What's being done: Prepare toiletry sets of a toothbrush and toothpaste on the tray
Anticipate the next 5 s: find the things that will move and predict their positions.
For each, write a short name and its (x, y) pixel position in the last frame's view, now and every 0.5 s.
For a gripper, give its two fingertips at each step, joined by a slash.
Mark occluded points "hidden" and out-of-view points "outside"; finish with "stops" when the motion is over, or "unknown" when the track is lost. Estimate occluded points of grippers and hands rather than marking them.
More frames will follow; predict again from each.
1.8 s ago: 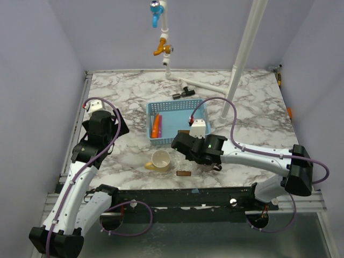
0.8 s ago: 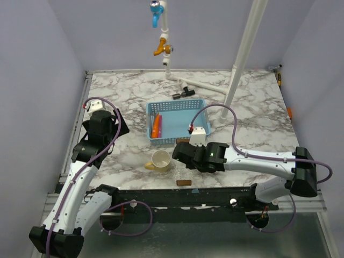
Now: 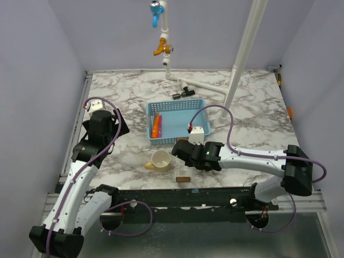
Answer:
robot's right gripper: (188, 158)/(191, 158) (187, 157)/(190, 157) (186, 157)/(189, 156) (186, 157)/(189, 157) (186, 157)/(192, 157) (182, 150)/(190, 150) (171, 137)/(180, 136) (162, 126)/(172, 126) (154, 127)/(164, 127) (154, 129)/(158, 129) (155, 124)/(158, 124)

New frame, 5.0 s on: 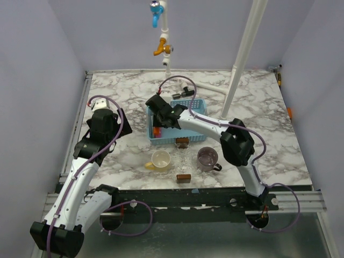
orange toothpaste tube: (156, 124) (161, 119) (165, 114) (159, 114) (153, 119) (152, 119) (151, 120) (151, 121) (151, 130) (152, 142) (157, 160)
robot's left gripper: (108, 130)/(127, 124) (125, 125)/(143, 123) (150, 132)/(160, 133) (159, 133)/(162, 134) (162, 131)/(161, 131) (161, 131)/(160, 131) (160, 131)/(160, 132) (160, 134)/(160, 134) (160, 142)/(160, 143) (158, 157)/(158, 159) (159, 177)/(158, 179)
robot's right gripper: (156, 123)/(159, 123) (165, 114)/(167, 114) (165, 118)/(168, 118) (157, 119)/(158, 119) (150, 125)/(152, 125) (149, 123)/(151, 124) (149, 123)/(151, 123) (148, 123)/(151, 123) (155, 123)/(160, 122) (161, 126)/(168, 118) (163, 152)/(165, 141)

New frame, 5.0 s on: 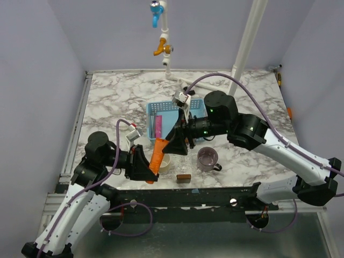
orange toothpaste tube: (156, 160) (159, 171) (161, 174) (165, 171) (171, 155) (179, 146) (183, 142) (183, 143) (183, 146) stops
robot's left gripper: (159, 176)/(158, 178) (159, 188)/(158, 190) (160, 190)/(159, 193) (161, 179)/(160, 190) (152, 150)/(162, 162) (137, 139)/(154, 148) (133, 138)/(150, 146) stops
robot's right gripper: (162, 151)/(165, 139) (163, 166)/(163, 159) (164, 167)/(164, 167) (165, 167)/(165, 167) (173, 151)/(173, 151) (181, 140)/(181, 140) (184, 135)/(184, 135) (184, 138)/(184, 138) (183, 141)/(183, 141) (182, 143)/(182, 143) (180, 144)/(184, 142)

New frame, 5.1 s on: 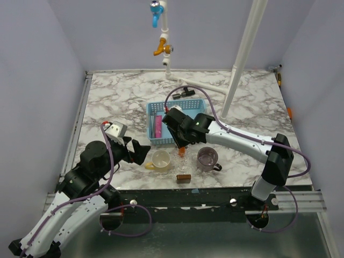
grey toothbrush: (154, 124) (154, 124) (154, 124) (154, 124) (154, 124) (154, 124) (155, 125) (160, 124) (165, 121) (170, 118) (167, 118)
blue plastic basket: (178, 121) (178, 121) (178, 121) (178, 121) (178, 121) (178, 121) (178, 121) (182, 119) (184, 119) stops
pink toothpaste tube: (159, 126) (159, 126) (159, 126) (159, 126) (159, 126) (159, 127) (159, 127) (163, 127) (165, 128) stops
robot's left gripper: (132, 138)/(150, 146) (132, 138)/(150, 146) (131, 137)/(149, 145) (130, 137)/(148, 144) (130, 137)/(148, 144) (129, 137)/(148, 144) (129, 137)/(148, 144) (130, 136)/(148, 144) (130, 136)/(148, 144) (134, 138)/(151, 145) (146, 137)/(160, 145)
robot's right gripper: (179, 143)/(184, 140) (166, 126)/(176, 122) (163, 119)/(171, 116) (156, 121)/(162, 120) (154, 119)/(159, 119) (152, 118)/(156, 119) (155, 118)/(156, 118) (162, 119)/(162, 119) (164, 110)/(164, 110) (170, 102)/(170, 102) (166, 106)/(166, 106)

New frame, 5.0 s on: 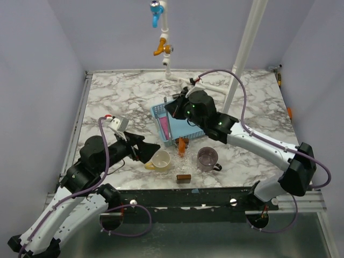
grey toothbrush: (168, 118) (150, 127) (150, 126) (151, 130) (151, 133) (149, 134) (148, 135) (149, 137) (149, 138) (149, 138) (154, 141)
robot's left gripper: (146, 137)/(160, 145) (153, 138)/(164, 146) (158, 141)/(164, 146) (161, 144)/(161, 144) (158, 148)/(158, 148) (152, 153)/(152, 154) (147, 157)/(148, 157) (146, 157)/(146, 158) (146, 157)/(146, 158) (145, 158)/(146, 158) (141, 151)/(152, 162)
robot's right gripper: (166, 106)/(166, 106) (149, 114)/(149, 114) (149, 113)/(149, 113) (149, 112)/(149, 112) (152, 120)/(158, 119) (152, 115)/(161, 112) (151, 115)/(161, 113) (149, 128)/(157, 125) (148, 130)/(154, 128) (151, 129)/(151, 129) (158, 130)/(158, 130)

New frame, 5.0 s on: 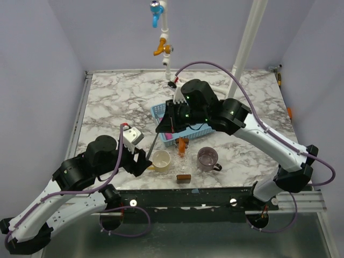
grey toothbrush: (154, 141) (172, 145) (184, 143) (186, 144) (186, 146) (185, 149) (187, 151) (183, 153) stops
robot's left gripper: (141, 151)/(152, 162) (141, 136)/(158, 149) (134, 126)/(152, 135) (128, 130)/(146, 133) (126, 131)/(146, 133) (123, 130)/(142, 132) stops
robot's right gripper: (158, 130)/(158, 130) (175, 133)/(175, 133) (185, 130)/(185, 130) (190, 134)/(190, 134) (187, 137)/(187, 136) (185, 141)/(185, 141) (186, 144)/(186, 144) (183, 146)/(183, 146) stops

